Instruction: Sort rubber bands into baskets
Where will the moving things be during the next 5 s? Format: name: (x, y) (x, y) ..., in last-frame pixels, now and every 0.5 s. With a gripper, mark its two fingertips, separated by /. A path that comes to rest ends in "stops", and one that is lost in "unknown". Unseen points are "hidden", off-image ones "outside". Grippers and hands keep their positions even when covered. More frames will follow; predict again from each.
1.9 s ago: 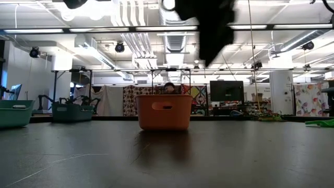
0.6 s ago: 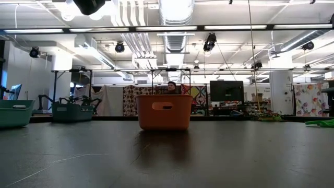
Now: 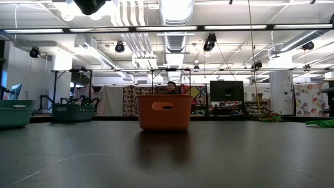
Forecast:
orange rubber band: hidden hidden hidden (311, 106) (289, 72) (284, 60) (241, 68) (188, 79) (165, 91) (163, 103) hidden
green rubber band: hidden hidden hidden (331, 137) (311, 105) (283, 90) (281, 104) (284, 124) (286, 132) stops
right gripper: outside outside outside (296, 94)/(301, 96) (275, 56)/(279, 58) (283, 43)/(287, 44) (240, 53)/(243, 55) (182, 67)/(185, 69) (159, 84)/(164, 86) (160, 102)/(167, 104) (191, 58)/(202, 67)

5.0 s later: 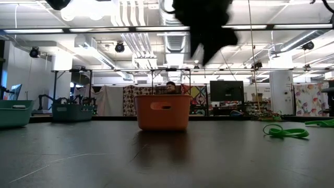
right gripper: (191, 58)/(202, 67) outside outside outside outside outside (156, 43)/(160, 46) (163, 81)/(167, 84) (181, 84)/(187, 88) (229, 60)/(235, 64) outside

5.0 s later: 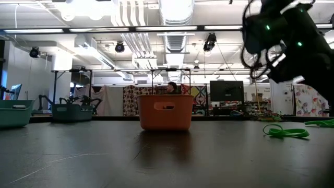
orange plastic basket: (166, 112) (166, 112) (166, 112) (166, 112) (166, 112) (166, 112) (166, 112) (166, 112) (169, 112) (172, 112) (173, 112)
orange rubber band: hidden hidden hidden (270, 108) (259, 115) (241, 126) (236, 110) (230, 93) hidden hidden hidden
right gripper: outside outside outside (265, 102)/(268, 104) (256, 100)/(259, 102) (242, 96)/(244, 99) (232, 88)/(234, 91) (222, 81)/(225, 83) (201, 91)/(207, 93) (178, 105)/(187, 107) (167, 73)/(178, 78)

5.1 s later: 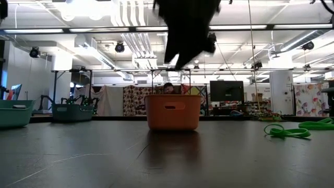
orange rubber band: hidden hidden hidden hidden hidden hidden (163, 93) (171, 116) stops
left gripper: outside outside outside outside outside outside (167, 66)/(164, 69) (176, 70)/(173, 74) (168, 43)/(165, 52) (152, 49)/(148, 63) (156, 89)/(149, 101)

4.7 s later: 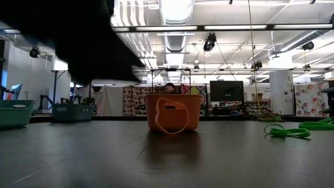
orange rubber band: (172, 115) (172, 115) (170, 116) (156, 78) (138, 20) hidden hidden hidden hidden hidden hidden
right gripper: outside outside outside outside (258, 3)/(261, 12) (243, 12)/(249, 24) (229, 20)/(238, 36) (221, 37)/(232, 50) (217, 59)/(230, 65) (229, 77)/(242, 80) (244, 99)/(259, 101)
left gripper: (145, 66)/(140, 82) (163, 104)/(154, 114) (170, 128)/(162, 135) (149, 91)/(147, 96) (134, 42)/(132, 47) (148, 68)/(145, 72) (162, 94)/(158, 97) outside outside outside (147, 29)/(148, 41)

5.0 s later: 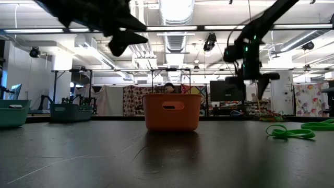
tangle of green and orange rubber bands: (269, 117) (269, 117) (269, 117) (269, 117) (269, 117) (269, 117) (269, 117) (263, 113) (257, 114) (251, 118) (245, 121)
right gripper: (244, 99)/(259, 101) (249, 105)/(257, 104) (252, 105)/(256, 104) (255, 107)/(258, 105) (259, 110)/(262, 109) (263, 113)/(266, 112) (263, 116)/(267, 115) (257, 107)/(259, 107) (252, 100)/(256, 101) (250, 95)/(256, 98) (249, 95)/(258, 99)
left gripper: (147, 29)/(148, 41) (152, 39)/(151, 49) (146, 43)/(145, 51) (142, 44)/(141, 52) (143, 45)/(142, 53) (144, 45)/(142, 53) (144, 45)/(142, 53) (139, 35)/(139, 44) (136, 30)/(136, 39) (135, 29)/(136, 38) (130, 25)/(134, 37)

